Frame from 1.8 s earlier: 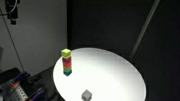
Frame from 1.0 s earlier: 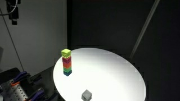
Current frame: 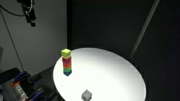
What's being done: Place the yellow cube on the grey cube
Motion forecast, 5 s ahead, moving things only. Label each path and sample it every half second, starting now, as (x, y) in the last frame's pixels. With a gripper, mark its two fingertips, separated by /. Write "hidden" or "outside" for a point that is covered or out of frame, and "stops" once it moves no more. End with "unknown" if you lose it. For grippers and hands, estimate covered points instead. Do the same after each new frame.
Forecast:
gripper: (34, 26)/(30, 23) (43, 30)/(37, 27) (50, 34)/(44, 31) (58, 39)/(52, 35) (62, 43)/(56, 40) (66, 46)/(60, 43) (68, 48)/(61, 45) (70, 49)/(62, 46) (70, 49)/(63, 46) (70, 49)/(62, 47) (70, 52)/(62, 49)

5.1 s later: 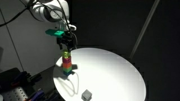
yellow cube: (66, 54) (66, 54) (66, 54) (66, 52) (64, 48) (65, 46) (67, 46) (70, 48) (72, 51) (73, 54) (73, 54)
gripper: (70, 52)/(62, 49) (70, 53)/(63, 51) (69, 54)/(64, 53) (68, 53)/(64, 51) (65, 48)/(62, 47) (65, 46)/(63, 44) (67, 47)/(66, 45) (70, 49)/(69, 46) (73, 53)/(72, 50) (74, 55)/(72, 52) (74, 55)/(72, 52)

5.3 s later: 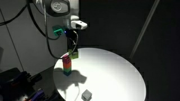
yellow cube: (73, 54) (76, 55) (80, 56) (83, 60) (85, 65) (85, 69) (86, 70) (86, 70) (87, 72) (88, 76) (88, 79)
gripper: (74, 56)/(72, 52) (77, 56)/(75, 52) (81, 58)/(78, 54) (84, 62)/(81, 58) (87, 67)/(83, 63) (87, 71)/(84, 67) (88, 72)/(84, 68) (88, 72)/(84, 68) (89, 74)/(85, 70) (91, 77)/(86, 73) (91, 80)/(86, 76)

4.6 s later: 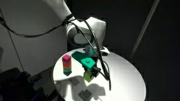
yellow cube: (88, 77) (88, 80) (88, 84) (88, 88) (88, 90) (87, 91) (87, 92) (88, 92) stops
gripper: (91, 78)/(86, 74) (91, 81)/(86, 77) (90, 86)/(85, 82) (90, 90)/(86, 85) (90, 91)/(86, 86) (89, 92)/(85, 87) (90, 93)/(85, 88) (91, 93)/(86, 89) stops

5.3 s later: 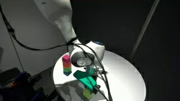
gripper: (91, 94)/(86, 90) (92, 95)/(85, 89) (94, 95)/(85, 87) (95, 90)/(86, 82) (94, 86)/(85, 78) (94, 79)/(85, 72) (92, 70)/(84, 64) (86, 64)/(79, 59) (83, 61)/(75, 56) (78, 57)/(71, 52) (75, 53)/(67, 48)

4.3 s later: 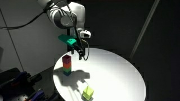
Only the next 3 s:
gripper: (80, 59)/(73, 54) (77, 55)/(69, 50) (74, 50)/(66, 45) (71, 47)/(63, 43) (67, 46)/(62, 41) (66, 45)/(61, 41) (65, 42)/(60, 38)

